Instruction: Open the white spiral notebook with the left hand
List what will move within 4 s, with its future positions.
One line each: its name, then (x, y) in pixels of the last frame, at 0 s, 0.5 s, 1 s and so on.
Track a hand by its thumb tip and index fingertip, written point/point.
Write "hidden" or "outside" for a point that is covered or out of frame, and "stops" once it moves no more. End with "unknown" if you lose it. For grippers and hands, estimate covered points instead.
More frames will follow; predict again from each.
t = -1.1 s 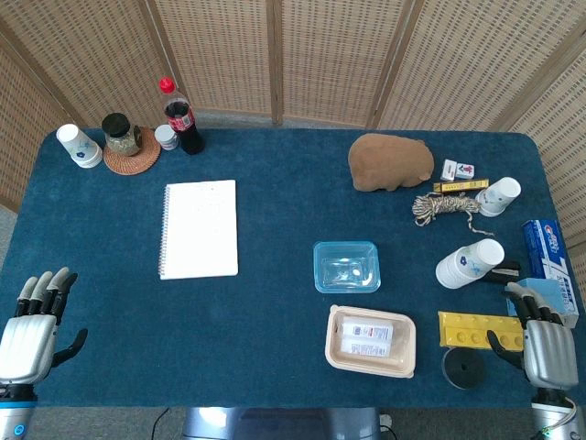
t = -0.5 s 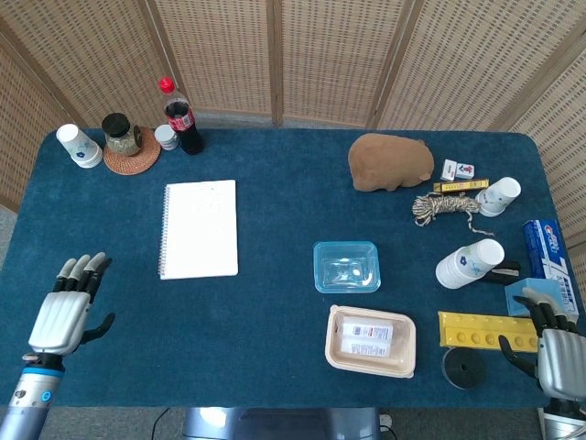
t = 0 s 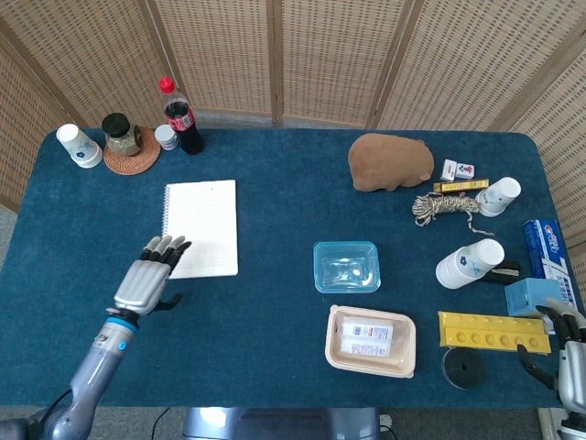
white spiral notebook: (199, 229) (199, 229) (199, 229) (197, 225) (191, 217) (178, 211) (153, 212) (152, 219) (152, 219)
left robot hand: (180, 295)/(190, 243) (221, 285)/(232, 237) (228, 276)/(236, 230) (226, 269)/(230, 222) (207, 256)/(198, 207) (134, 252)/(101, 209) (42, 273)/(0, 245) (30, 297)/(9, 249) (49, 310)/(23, 258)
right robot hand: (519, 346)/(537, 307) (531, 350)/(550, 312) (537, 352)/(557, 313) (541, 353)/(561, 315) (542, 353)/(563, 316) (538, 351)/(560, 312) (533, 348)/(555, 310) (522, 344)/(540, 305) (513, 338)/(527, 298)

